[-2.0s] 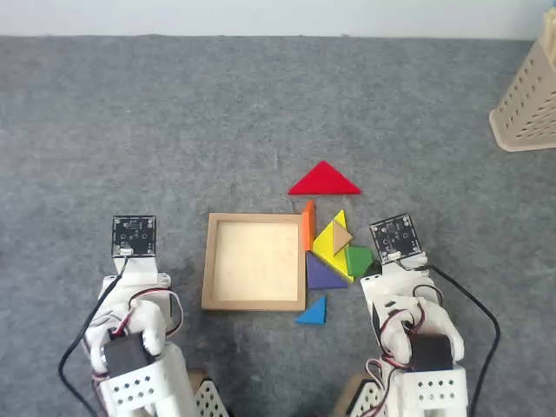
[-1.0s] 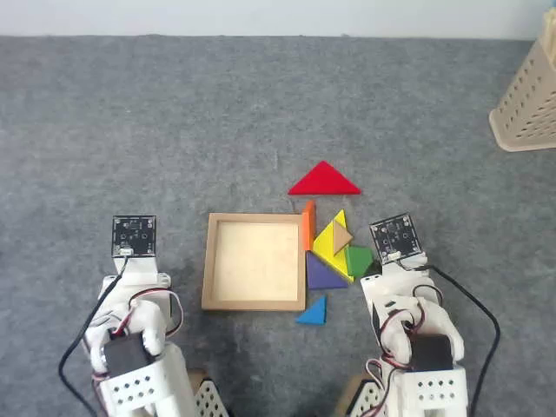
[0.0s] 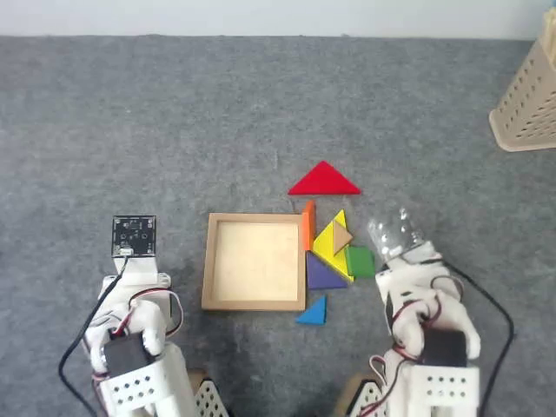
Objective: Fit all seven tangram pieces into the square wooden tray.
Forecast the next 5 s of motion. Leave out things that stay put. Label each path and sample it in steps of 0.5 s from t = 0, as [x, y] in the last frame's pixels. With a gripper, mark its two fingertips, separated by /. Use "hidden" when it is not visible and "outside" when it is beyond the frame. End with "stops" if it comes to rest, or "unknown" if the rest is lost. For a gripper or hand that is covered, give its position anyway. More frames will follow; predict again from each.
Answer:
large red triangle: [324, 182] hidden [324, 182] [329, 196] [348, 206] [361, 209] [366, 212] [373, 224] [380, 247] [380, 251] [380, 252]
large yellow triangle: [334, 247] [334, 247] [334, 247] [334, 254] [335, 259] stops
orange parallelogram: [308, 226] [308, 226] [308, 226] [308, 233] [308, 238] stops
right gripper: [394, 264]/[400, 262] [335, 201]/[343, 199] [310, 167]/[319, 166] [319, 176]/[328, 176] [345, 188]/[354, 188] [357, 198]/[366, 194] [357, 209]/[365, 202] [368, 213]/[377, 207] [380, 219]/[390, 214] [388, 241]/[398, 235] [384, 245]/[396, 239]

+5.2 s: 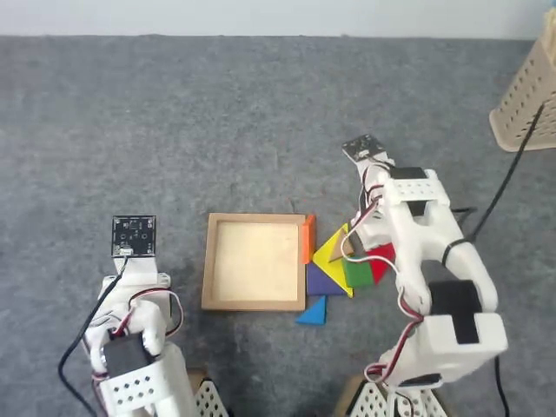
large red triangle: [380, 253] [378, 258] [377, 262] [380, 261] [381, 259] hidden hidden [412, 226] stops
right gripper: [382, 247]/[394, 241] [378, 256]/[393, 250] [376, 263]/[393, 258] [377, 265]/[393, 260] [381, 258]/[393, 255] [388, 244]/[399, 242] [382, 226]/[394, 222] [404, 224]/[418, 221] [411, 226]/[427, 222] [409, 230]/[427, 224] [412, 226]/[431, 219]

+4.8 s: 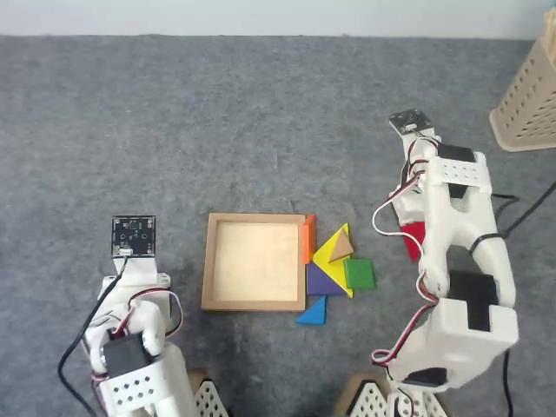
large red triangle: [414, 228] [415, 226] [411, 220] [372, 216] [294, 221] [266, 228] [268, 234] [266, 236] [263, 235] stops
right gripper: [414, 225]/[433, 218] [412, 226]/[427, 221] [407, 221]/[416, 218] [371, 217]/[379, 212] [302, 226]/[306, 218] [274, 234]/[276, 224] [273, 241]/[275, 229] [275, 242]/[279, 230] [283, 235]/[289, 225] [291, 228]/[298, 220] [301, 227]/[310, 222]

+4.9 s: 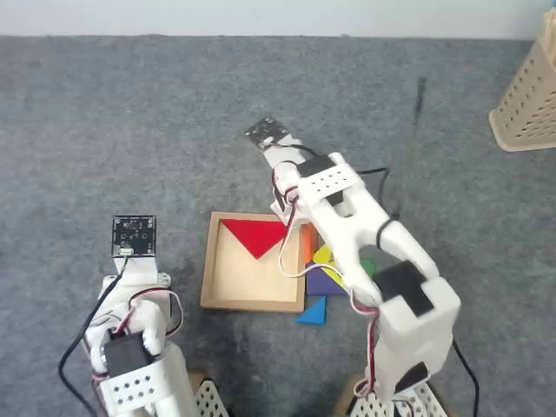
large red triangle: [259, 235] [259, 235] [259, 235] [259, 235] [258, 235] [259, 235] [272, 227] [287, 219] stops
large yellow triangle: [335, 260] [335, 260] [335, 260] [335, 260] [335, 260] [334, 260] [349, 253] [364, 246] [364, 246] [365, 245] [368, 240]
orange parallelogram: [310, 238] hidden [318, 215] [318, 215] hidden hidden hidden hidden [341, 197] stops
green square: [361, 274] hidden [361, 274] [361, 274] hidden [361, 274] [371, 267] [382, 260] stops
purple triangle: [321, 281] [321, 281] [321, 281] [321, 281] [321, 281] [321, 281] [344, 285] [367, 289] stops
square wooden tray: [255, 262] [255, 262] [255, 262] [255, 262] [255, 262] [256, 262] [274, 254] [293, 247] stops
right gripper: [301, 222]/[309, 217] [302, 247]/[312, 242] [332, 236]/[342, 232] [334, 230]/[344, 227] [307, 245]/[317, 240] [299, 247]/[308, 242] [315, 232]/[324, 228] [337, 221]/[346, 217] [367, 228]/[376, 225] [381, 229]/[390, 228] [377, 230]/[387, 228]

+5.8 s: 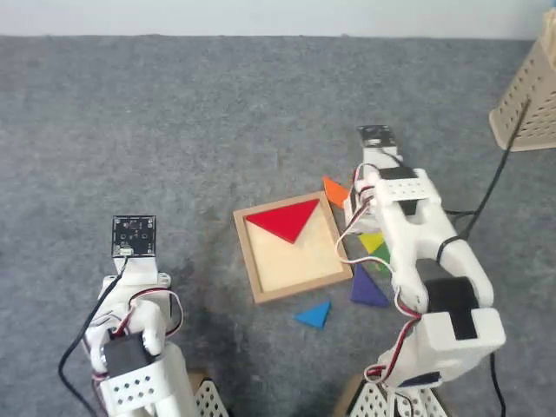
large yellow triangle: [374, 232] [388, 226] [388, 224] [391, 225] [391, 226] [388, 226] [382, 228] [377, 229] [376, 230] [380, 229] [381, 225]
green square: [387, 258] [401, 254] [404, 251] [407, 248] [407, 248] hidden hidden [409, 248] stops
right gripper: [372, 230]/[381, 229] [382, 223]/[392, 222] [380, 216]/[390, 215] [386, 215]/[396, 214] [385, 217]/[395, 216] [381, 218]/[393, 217] [375, 218]/[388, 216] [371, 217]/[386, 214] [368, 217]/[389, 213] [354, 228]/[380, 223] [356, 224]/[383, 220]

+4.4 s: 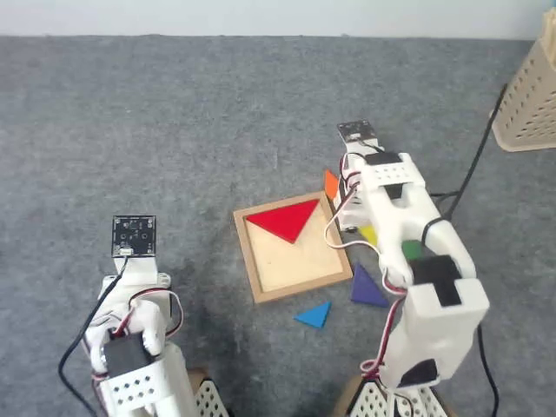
large yellow triangle: [380, 229] [381, 226] [382, 223] [382, 221] [383, 222] [383, 222] [386, 223] [392, 227] [386, 225] [319, 229] [276, 241]
right gripper: [354, 229]/[380, 224] [357, 225]/[383, 221] [354, 221]/[382, 217] [351, 216]/[380, 214] [362, 212]/[391, 211] [362, 217]/[390, 217] [372, 218]/[392, 218] [387, 219]/[399, 220] [382, 216]/[393, 217] [313, 219]/[324, 218] [270, 236]/[280, 233]

